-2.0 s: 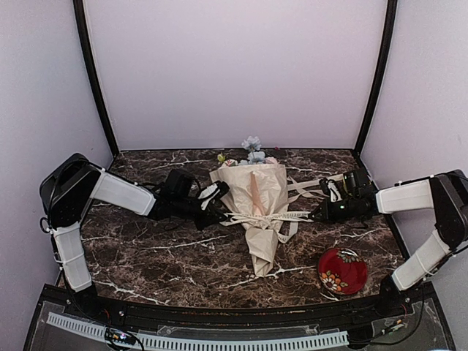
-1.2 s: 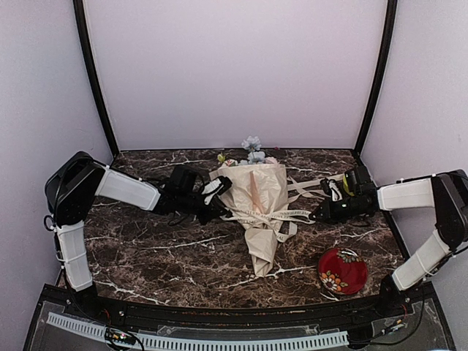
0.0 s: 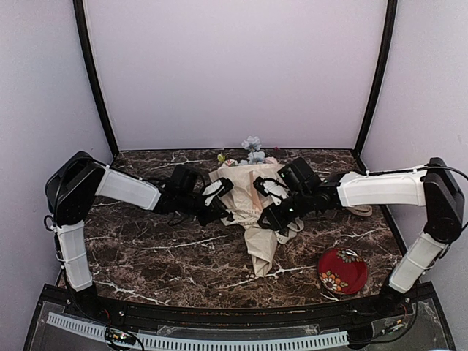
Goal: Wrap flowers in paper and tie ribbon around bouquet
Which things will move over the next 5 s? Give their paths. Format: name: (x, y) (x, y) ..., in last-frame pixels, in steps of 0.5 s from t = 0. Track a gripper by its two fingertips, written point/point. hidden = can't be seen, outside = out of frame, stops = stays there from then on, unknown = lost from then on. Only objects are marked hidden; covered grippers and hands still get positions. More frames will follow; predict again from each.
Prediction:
robot's left gripper: (227, 214)/(227, 215) (227, 215)/(228, 215) (230, 216)/(230, 217) (230, 216)/(230, 217) (232, 215)/(232, 216) (233, 214)/(233, 215) (233, 214)/(233, 215) (233, 214)/(233, 215) (233, 215)/(233, 216) (232, 215)/(232, 216) (233, 202)/(234, 203)
robot's right gripper: (259, 224)/(267, 218) (263, 219)/(263, 219) (264, 209)/(264, 209) (270, 215)/(272, 214) (260, 211)/(268, 204) (255, 224)/(264, 212) (256, 222)/(264, 211) (261, 217)/(261, 217) (258, 208)/(258, 208) (257, 248)/(257, 248) (272, 256)/(272, 256)

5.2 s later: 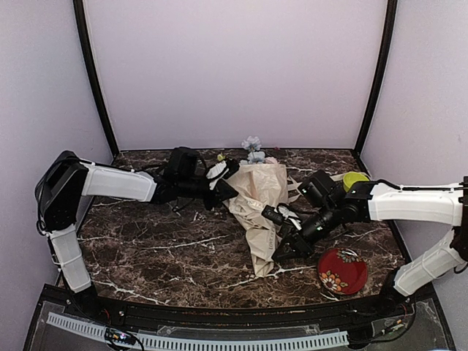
robot's left gripper: (237, 194)/(237, 195) (246, 197)/(246, 197) (244, 200)/(244, 201) (242, 203)/(242, 204) (236, 206)/(237, 206) (228, 198)/(228, 198) (224, 204)/(224, 205) (221, 208)/(222, 209) (220, 210)/(220, 211) (218, 214)/(219, 215) (204, 205)/(213, 219)
robot's right gripper: (274, 258)/(274, 258) (279, 240)/(283, 234) (286, 205)/(299, 209) (277, 209)/(288, 216) (285, 214)/(285, 214) (296, 224)/(296, 224) (301, 230)/(301, 230) (304, 232)/(304, 232) (306, 234)/(306, 234) (309, 234)/(309, 234) (303, 214)/(303, 214)

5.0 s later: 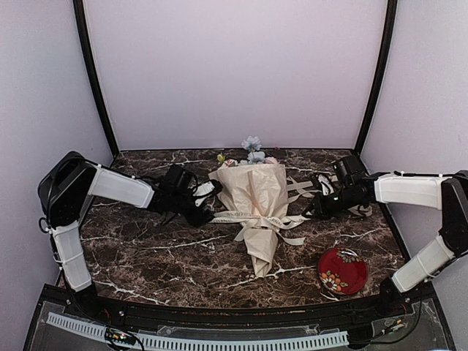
robot's left gripper: (205, 205)/(214, 219) (221, 207)/(225, 219) (240, 231)/(242, 245) (242, 239)/(243, 241) (230, 242)/(231, 243) (221, 252)/(221, 253) (218, 258)/(218, 259) stops
robot's right gripper: (303, 215)/(304, 215) (300, 210)/(300, 210) (299, 209)/(299, 209) (299, 208)/(299, 208) (296, 200)/(296, 200) (283, 191)/(287, 192) (294, 210)/(304, 211) (281, 245)/(296, 236) (283, 235)/(285, 234) (299, 229)/(299, 229) (320, 237)/(321, 237)

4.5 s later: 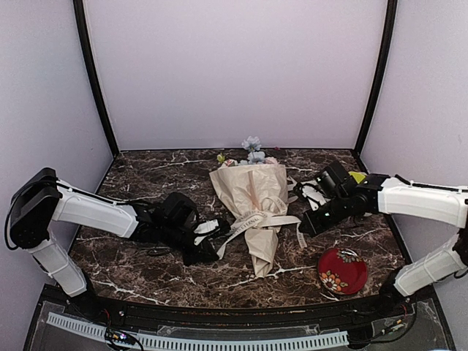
cream printed ribbon: (260, 222) (263, 225) (266, 227) (268, 233) stops
robot's left gripper: (217, 258)/(218, 259) (216, 261)/(217, 261) (219, 272)/(219, 273) (221, 266)/(221, 284) (219, 224)/(224, 242) (235, 220)/(240, 240) (240, 230)/(240, 232) (238, 227)/(238, 228) (239, 209)/(239, 210) (235, 201)/(235, 202) (233, 205)/(233, 206)
robot's right gripper: (301, 229)/(301, 229) (323, 238)/(323, 238) (327, 259)/(329, 260) (310, 218)/(323, 225) (277, 196)/(291, 202) (269, 205)/(284, 212) (268, 209)/(281, 215) (273, 207)/(274, 207) (281, 219)/(281, 219) (300, 256)/(300, 256) (304, 259)/(304, 259)

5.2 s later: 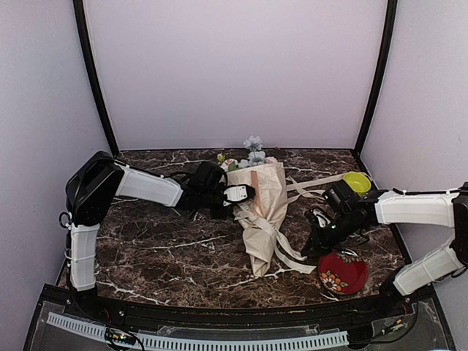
robot's left gripper: (235, 202)/(235, 205) (215, 175)/(225, 198) (227, 198)/(231, 213) (237, 214)/(239, 220) (229, 224)/(229, 225) (224, 263)/(224, 264) (211, 230)/(213, 250) (236, 194)/(238, 213) (240, 210)/(240, 210) (231, 216)/(231, 217) (227, 232)/(227, 233)
robot's right gripper: (302, 254)/(302, 254) (300, 247)/(300, 247) (298, 245)/(298, 245) (298, 245)/(298, 245) (295, 227)/(295, 227) (291, 219)/(291, 219) (291, 219)/(291, 219) (290, 218)/(290, 218) (290, 223)/(290, 223) (300, 250)/(300, 250) (302, 252)/(302, 252)

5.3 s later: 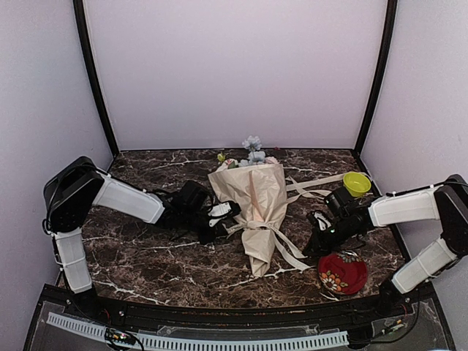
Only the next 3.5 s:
robot's left gripper: (226, 233)/(226, 234) (218, 219)/(224, 231) (212, 213)/(219, 230) (233, 229)/(236, 243) (235, 230)/(236, 233) (233, 252)/(233, 252) (231, 252)/(233, 263) (206, 230)/(212, 247)
robot's right gripper: (304, 253)/(304, 253) (297, 238)/(303, 239) (300, 218)/(309, 219) (300, 220)/(308, 222) (300, 221)/(307, 222) (300, 226)/(307, 228) (300, 226)/(307, 228) (303, 217)/(313, 220)

